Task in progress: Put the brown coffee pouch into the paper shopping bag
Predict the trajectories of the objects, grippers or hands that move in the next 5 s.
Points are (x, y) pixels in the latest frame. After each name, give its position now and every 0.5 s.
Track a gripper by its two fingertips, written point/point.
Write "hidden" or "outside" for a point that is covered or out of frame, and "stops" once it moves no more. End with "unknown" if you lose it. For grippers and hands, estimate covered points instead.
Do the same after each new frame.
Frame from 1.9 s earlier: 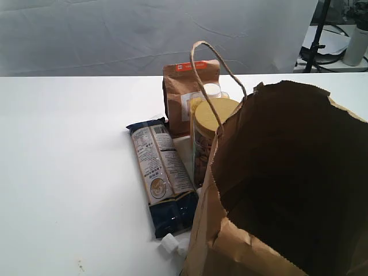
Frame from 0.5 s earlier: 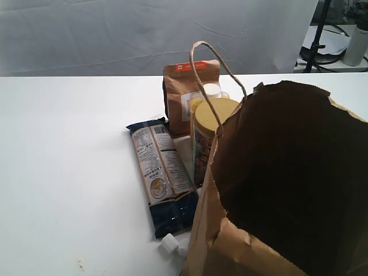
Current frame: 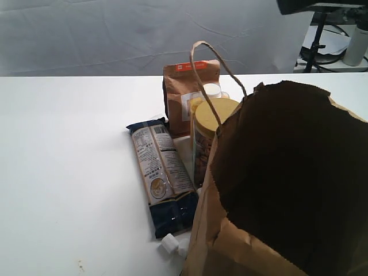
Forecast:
brown coffee pouch: (191, 98) (191, 98) (191, 98) (191, 98) (197, 85) (206, 63) (215, 40) (228, 40) (289, 19) (329, 9) (359, 31)
brown paper shopping bag: (283, 194) (281, 194) (278, 193) (272, 193) (271, 193) (275, 193) (278, 193) (278, 193) (279, 194) (279, 194) (279, 198)
robot's right gripper: (282, 5)/(282, 5) outside (195, 26)/(217, 6) (185, 74)/(203, 51) (194, 80)/(198, 74) (203, 26)/(203, 26) outside outside outside outside outside

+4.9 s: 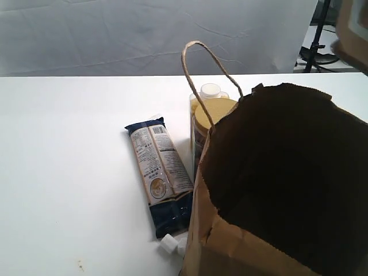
brown coffee pouch: (361, 26) (352, 53) (343, 64) (334, 92) (319, 173) (302, 220) (292, 248) (292, 248) (291, 248) stops
brown paper shopping bag: (279, 195) (276, 213) (278, 213) (279, 214) (280, 214) (281, 213) (281, 213) (282, 213) (294, 219) stops
robot's right gripper: outside outside outside outside (361, 86)/(362, 86) (338, 114)/(354, 88) outside outside outside outside outside

